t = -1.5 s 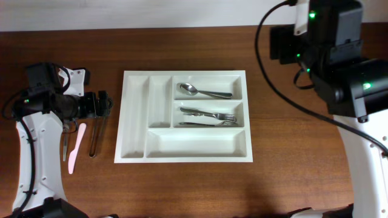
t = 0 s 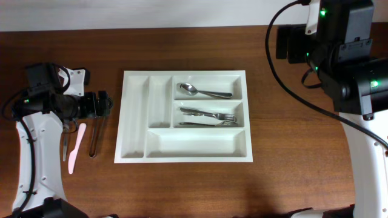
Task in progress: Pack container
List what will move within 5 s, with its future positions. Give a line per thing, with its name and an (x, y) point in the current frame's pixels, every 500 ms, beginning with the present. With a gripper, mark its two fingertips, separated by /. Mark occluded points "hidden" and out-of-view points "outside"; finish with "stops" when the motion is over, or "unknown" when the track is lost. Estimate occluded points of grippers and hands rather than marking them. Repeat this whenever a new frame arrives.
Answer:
robot's left gripper: (83, 106)/(112, 103) (83, 106)/(112, 103) (83, 106)/(112, 103) (83, 106)/(112, 103) (83, 106)/(112, 103) (83, 106)/(112, 103) (83, 106)/(112, 103) (83, 106)/(112, 102) (81, 102)/(110, 99) (71, 132)/(100, 126) (90, 138)/(108, 137)

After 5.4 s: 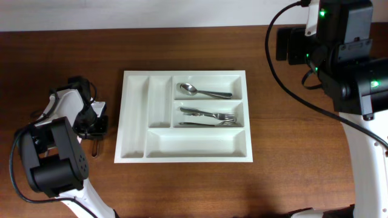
metal tongs: (97, 127) (91, 114) (99, 94) (136, 80) (139, 93) (136, 107) (135, 113) (137, 115) (141, 117) stops
robot's left gripper: (96, 138)/(102, 138) (93, 131)/(94, 131) (93, 105)/(95, 105) (135, 90)/(138, 91) (136, 104)/(139, 104) (133, 117)/(136, 118) (133, 121)/(136, 122) (128, 120)/(137, 121) (93, 104)/(118, 107) (51, 134)/(77, 131) (51, 141)/(70, 139)

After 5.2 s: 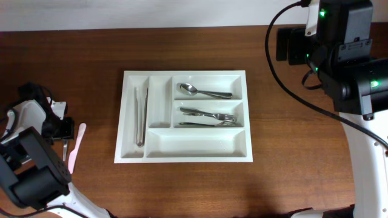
small metal spoon: (65, 140) (65, 140) (66, 134) (99, 105) (147, 94) (159, 99) (161, 105) stops
robot's left gripper: (57, 139)/(73, 137) (66, 134)/(67, 134) (70, 136)/(70, 136) (104, 90)/(104, 90) (156, 89)/(157, 90) (160, 94)/(165, 95) (128, 87)/(141, 90) (63, 102)/(71, 103) (39, 129)/(48, 129) (45, 136)/(55, 137) (39, 133)/(52, 133)

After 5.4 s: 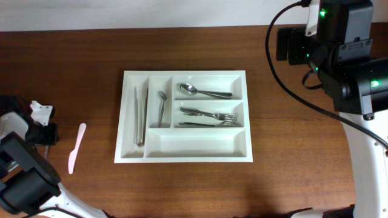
small metal spoon: (49, 140) (50, 140) (62, 119) (113, 104) (157, 94) (164, 103) stops
robot's left gripper: (47, 139)/(58, 138) (52, 138)/(53, 138) (66, 112)/(67, 112) (129, 96)/(131, 96) (158, 90)/(160, 90) (156, 92)/(164, 92) (99, 85)/(125, 88) (57, 105)/(83, 107) (37, 103)/(61, 105) (66, 133)/(84, 135) (73, 141)/(87, 143)

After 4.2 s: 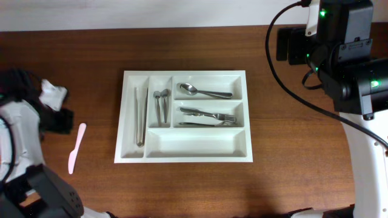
pink plastic knife: (76, 148) (77, 148) (77, 148) (84, 143) (95, 134) (126, 127) (162, 120) (174, 135) (179, 142) stops
robot's left gripper: (52, 125)/(73, 126) (68, 137)/(86, 139) (75, 141)/(86, 142) (81, 142)/(82, 142) (98, 129)/(100, 130) (113, 106)/(115, 107) (171, 116)/(172, 118) (183, 131)/(184, 139) (169, 113)/(180, 139) (68, 102)/(106, 106) (61, 105)/(99, 104)

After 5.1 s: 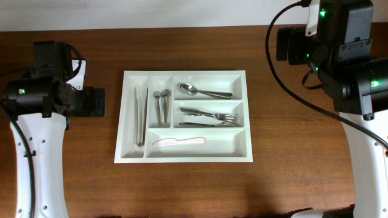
robot's left gripper: (61, 105)/(99, 104) (61, 105)/(99, 104) (61, 105)/(99, 104) (61, 105)/(99, 104) (61, 105)/(99, 104) (61, 105)/(99, 104) (61, 105)/(99, 104) (50, 116)/(93, 114) (63, 134)/(106, 131) (94, 146)/(128, 147) (99, 146)/(131, 148)
robot's right gripper: (283, 33)/(327, 29) (284, 31)/(328, 28) (317, 32)/(368, 35) (293, 127)/(329, 133) (282, 143)/(312, 151) stops

